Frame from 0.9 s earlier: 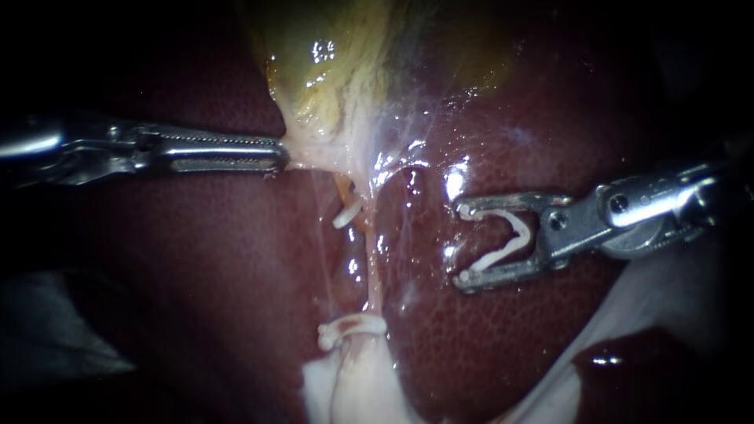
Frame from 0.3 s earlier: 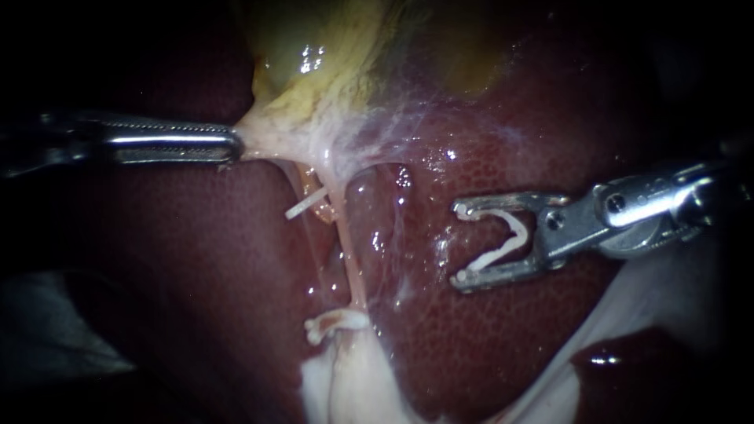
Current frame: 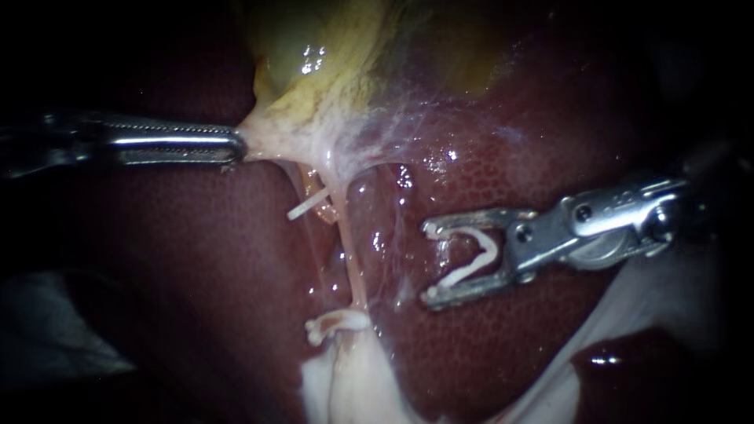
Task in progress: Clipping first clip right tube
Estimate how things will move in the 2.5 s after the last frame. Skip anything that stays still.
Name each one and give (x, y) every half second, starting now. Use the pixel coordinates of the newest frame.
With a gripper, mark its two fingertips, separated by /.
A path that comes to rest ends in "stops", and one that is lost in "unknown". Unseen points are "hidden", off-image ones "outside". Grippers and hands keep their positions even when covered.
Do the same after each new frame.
white surgical clip: (464, 258) (391, 280) (364, 291) (360, 300) (357, 308) (355, 313)
right gripper: (424, 226)/(424, 302) (357, 254)/(350, 316) (333, 267)/(317, 329) (325, 285)/(316, 330) (317, 304)/(314, 331) (312, 314)/(313, 332)

